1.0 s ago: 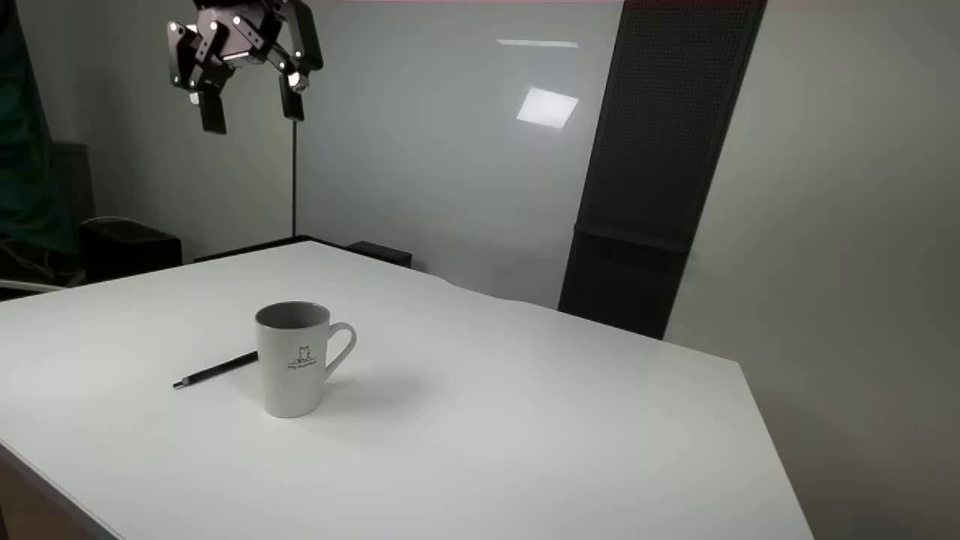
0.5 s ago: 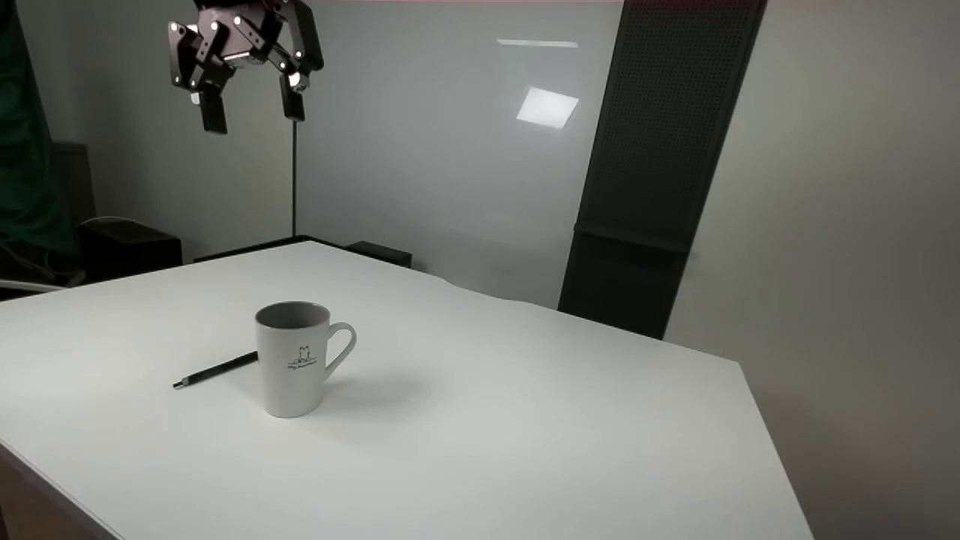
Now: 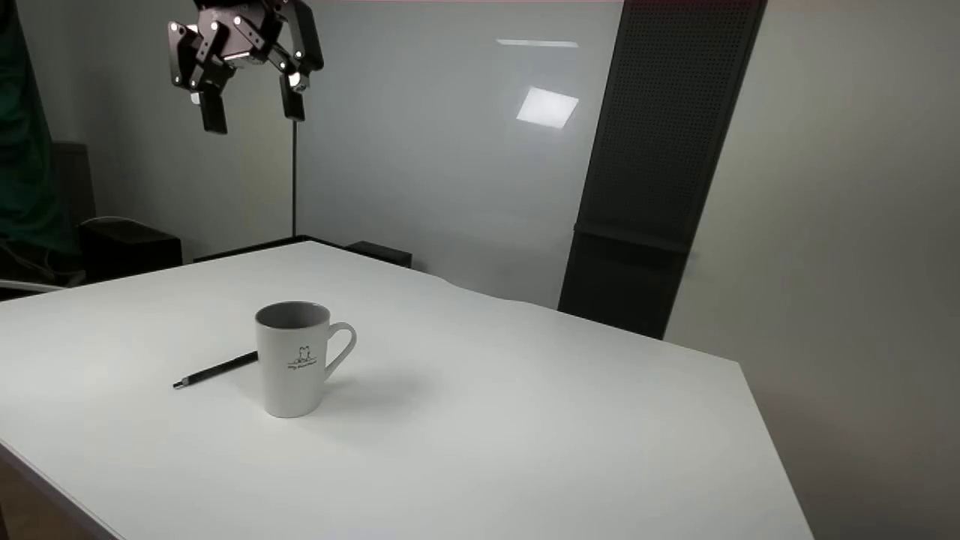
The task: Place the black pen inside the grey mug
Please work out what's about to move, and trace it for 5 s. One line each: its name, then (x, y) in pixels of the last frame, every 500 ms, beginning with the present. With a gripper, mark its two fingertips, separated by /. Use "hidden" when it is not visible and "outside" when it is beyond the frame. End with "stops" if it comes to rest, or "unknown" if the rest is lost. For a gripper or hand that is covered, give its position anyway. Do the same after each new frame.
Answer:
black pen: (226, 366) (226, 366) (226, 366) (226, 366) (226, 366) (226, 366) (226, 366) (226, 366) (226, 366) (229, 361) (234, 304)
black two-finger gripper: (216, 132)/(295, 118) (216, 132)/(295, 118) (212, 174)/(277, 171) (167, 226)/(226, 231) (182, 237)/(232, 241) (185, 283)/(228, 292) (190, 326)/(225, 340) (204, 344)/(233, 361) (222, 360)/(236, 371) (234, 359)/(239, 363) (241, 303)/(246, 305)

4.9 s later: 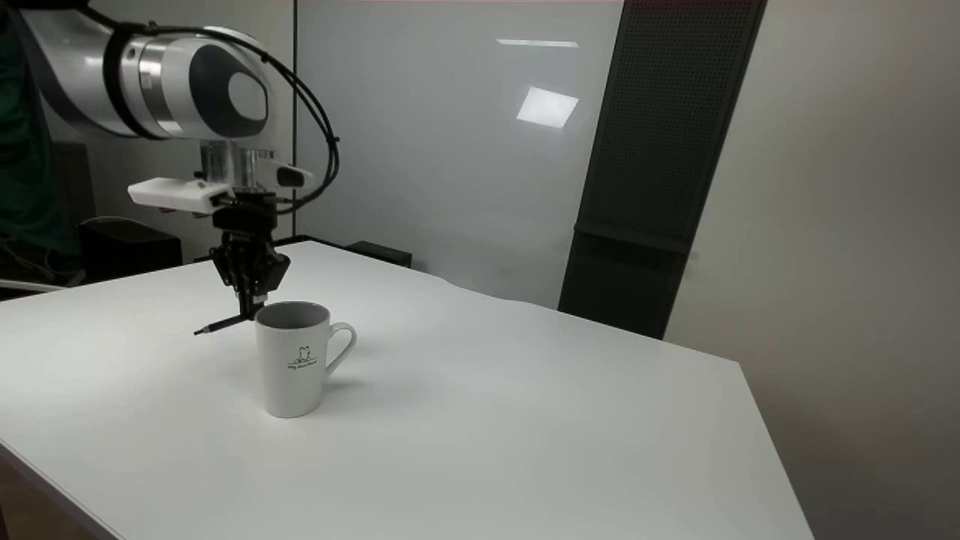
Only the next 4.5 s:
black pen: (240, 320) (201, 211) (197, 165) (210, 204) (183, 208) (188, 217) (230, 241) (259, 278) (275, 329) (283, 357)
black two-finger gripper: (246, 318)/(250, 320) (213, 213)/(222, 215) (211, 174)/(221, 180) (224, 212)/(233, 218) (194, 218)/(203, 226) (197, 227)/(206, 236) (235, 247)/(244, 257) (260, 259)/(273, 273) (270, 260)/(293, 284) (276, 261)/(303, 289)

